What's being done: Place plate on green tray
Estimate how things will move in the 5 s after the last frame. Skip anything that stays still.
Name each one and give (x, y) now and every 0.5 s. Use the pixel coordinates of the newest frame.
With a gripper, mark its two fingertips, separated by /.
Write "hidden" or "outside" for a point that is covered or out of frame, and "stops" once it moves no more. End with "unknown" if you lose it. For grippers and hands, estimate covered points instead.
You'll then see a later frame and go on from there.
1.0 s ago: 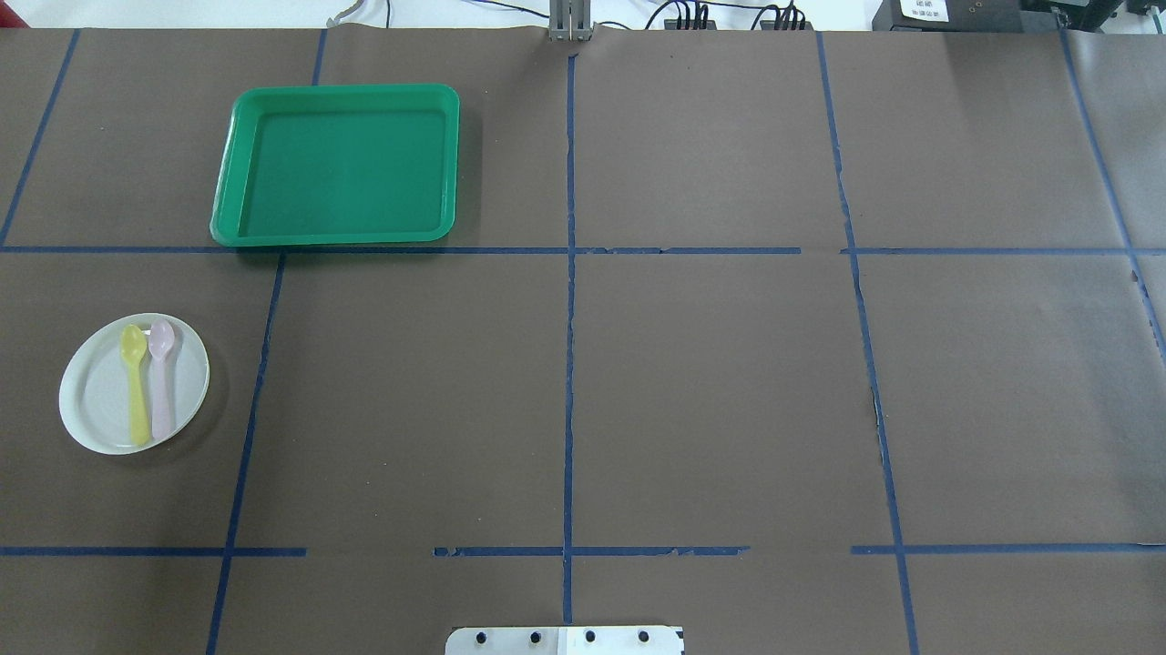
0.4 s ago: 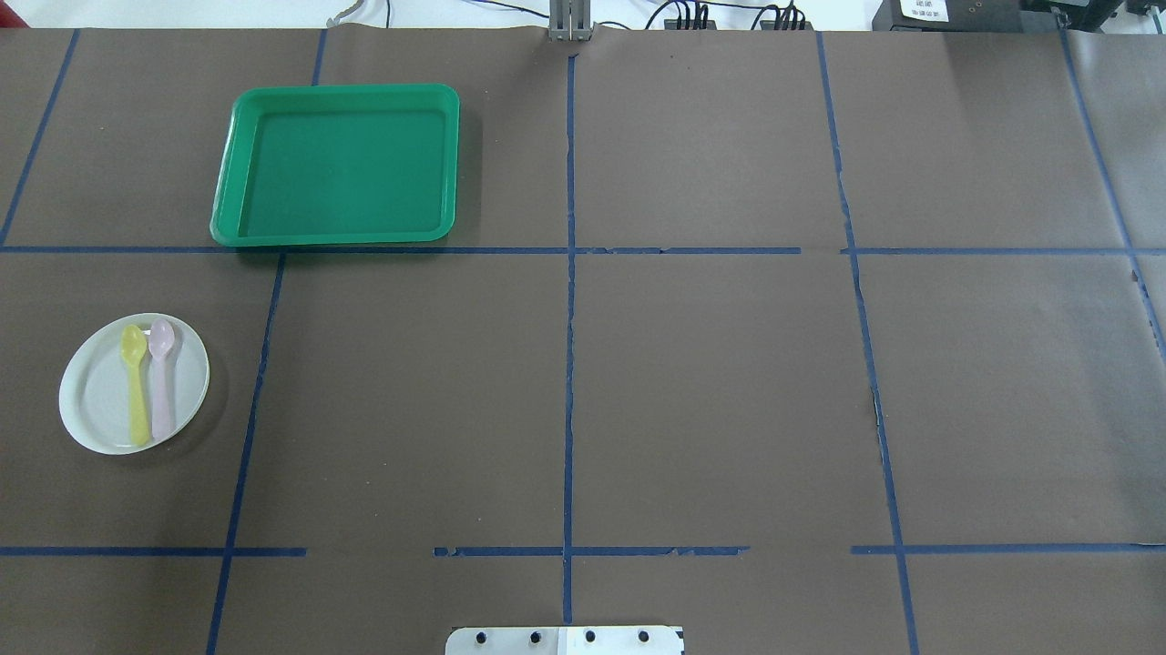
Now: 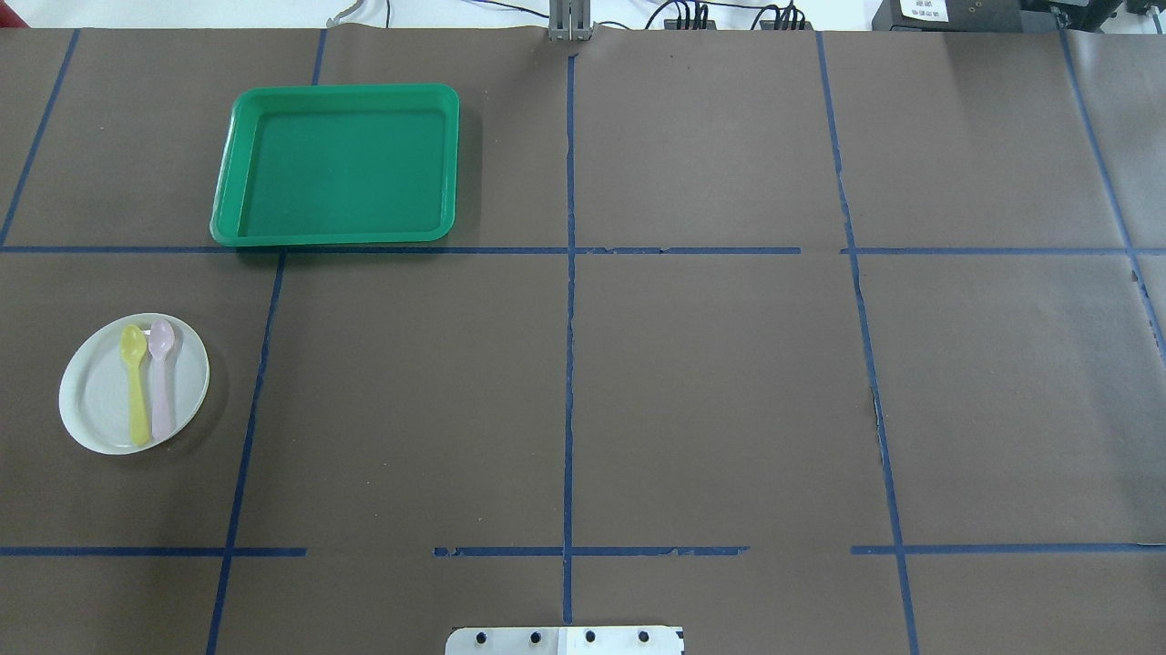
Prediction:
white round plate: (133, 384) (133, 384) (133, 384) (133, 384) (136, 384) (148, 364) (167, 278) (242, 190) (296, 146) (329, 163) (343, 176)
yellow plastic spoon: (137, 382) (137, 382) (137, 382) (137, 382) (139, 382) (149, 364) (170, 278) (244, 192) (298, 149) (330, 164) (343, 178)
pink plastic spoon: (160, 377) (160, 377) (160, 377) (161, 377) (163, 376) (175, 355) (196, 269) (269, 183) (321, 144) (353, 159) (364, 173)
robot's left gripper: outside outside outside/(56, 353) (34, 375)/(92, 369) (72, 378)/(83, 377) (81, 378)/(83, 378) (89, 279)/(90, 278) (176, 174)/(178, 174) (231, 139)/(232, 139) (269, 158)/(271, 158) (264, 163)/(282, 162)

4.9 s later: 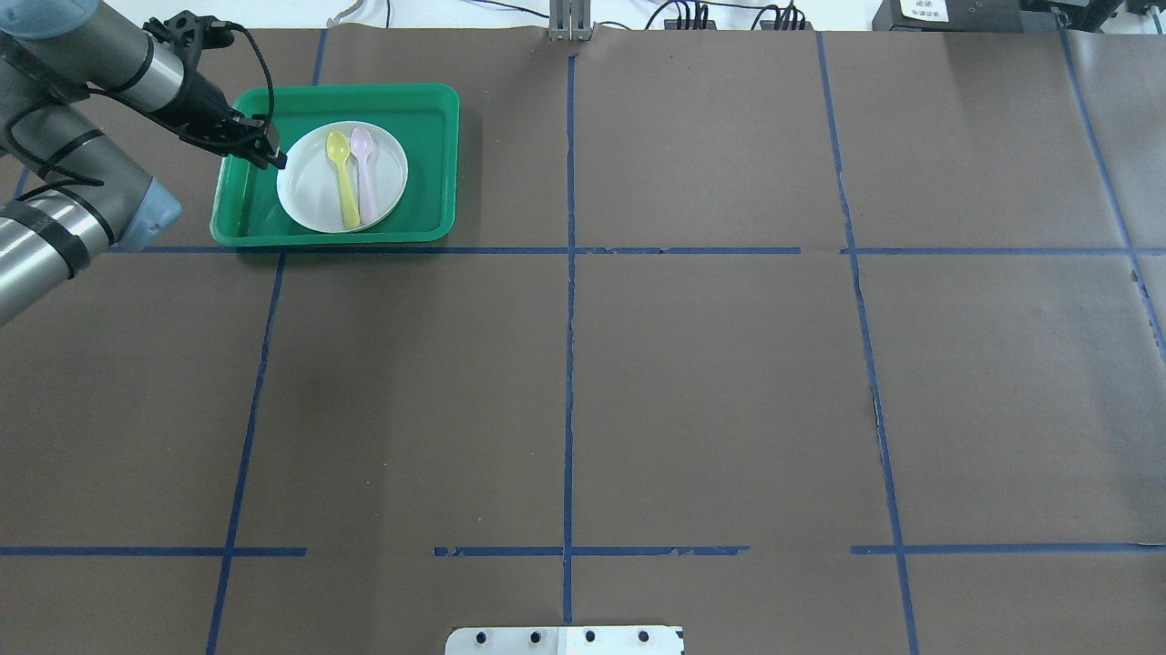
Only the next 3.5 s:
robot's left gripper: (267, 164)/(282, 164) (190, 149)/(240, 143) (4, 180)/(65, 181) outside outside outside outside outside

